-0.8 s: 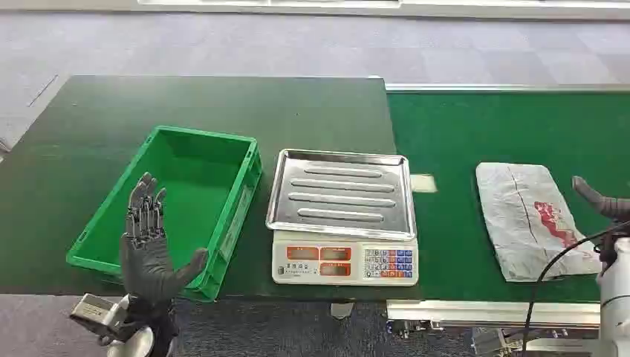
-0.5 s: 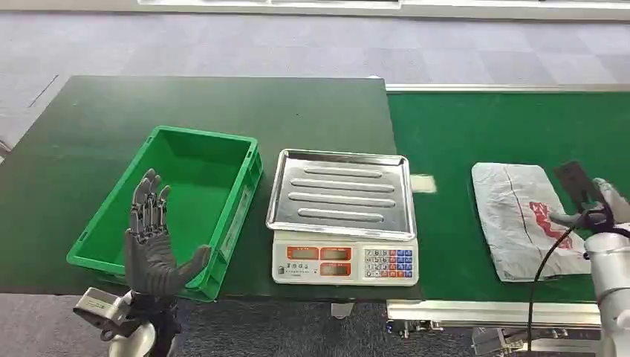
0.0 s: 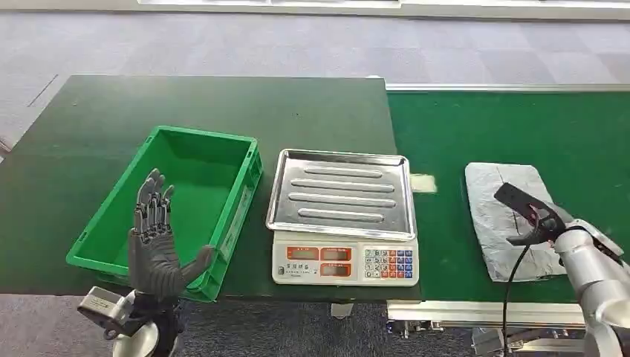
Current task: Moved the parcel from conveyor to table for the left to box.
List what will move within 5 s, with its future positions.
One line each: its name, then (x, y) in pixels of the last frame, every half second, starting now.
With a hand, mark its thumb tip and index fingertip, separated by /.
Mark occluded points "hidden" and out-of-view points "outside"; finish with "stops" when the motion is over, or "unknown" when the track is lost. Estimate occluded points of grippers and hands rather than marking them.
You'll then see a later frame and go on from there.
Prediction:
white mailer parcel with red print: (518, 222) (512, 222) (512, 216) (524, 166) (455, 118) (306, 138) (336, 194) stops
white mailer parcel with small round red logo: hidden hidden hidden hidden hidden (628, 173) (625, 178) (622, 183) (620, 188) (618, 192) (615, 196)
left robot hand: (210, 248)/(172, 187) (219, 244)/(181, 184) (215, 246)/(177, 188) (208, 246)/(167, 187) (203, 238)/(159, 178) (203, 230)/(159, 169) (206, 231)/(161, 170) (265, 203)/(229, 131) (316, 216)/(307, 168) (357, 222)/(369, 198) (360, 200)/(368, 190)
right robot hand: (508, 240)/(532, 205) (516, 256)/(522, 219) (520, 234)/(525, 209) (551, 160)/(553, 141) (500, 87)/(498, 70) (350, 84)/(342, 75) (356, 118)/(363, 68) (514, 104)/(629, 110) (500, 145)/(626, 132) (488, 179)/(623, 149) (481, 181)/(621, 145)

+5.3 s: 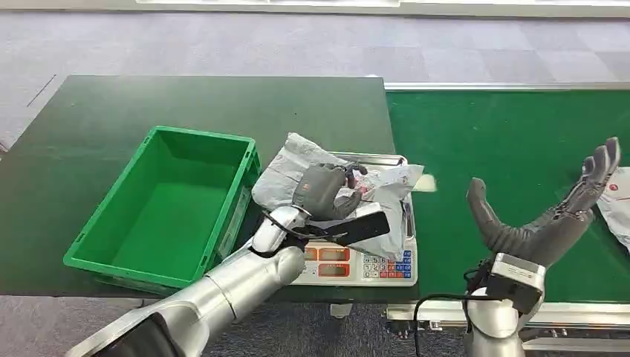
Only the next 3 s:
white mailer parcel with red print: (337, 196) (337, 196) (334, 192) (322, 173) (274, 109) (217, 129) (159, 149)
white mailer parcel with small round red logo: (613, 199) (610, 205) (608, 210) (604, 215) (600, 218) (596, 220) (593, 221)
left robot hand: (358, 194)/(366, 172) (352, 202)/(363, 184) (349, 202)/(355, 193) (332, 175)/(337, 162) (254, 103)/(247, 82) (197, 127)/(170, 100) (140, 150)/(93, 118)
right robot hand: (476, 179)/(612, 139) (466, 176)/(594, 131) (462, 175)/(589, 130) (465, 181)/(590, 139) (473, 198)/(596, 161) (483, 206)/(606, 170) (494, 215)/(617, 179)

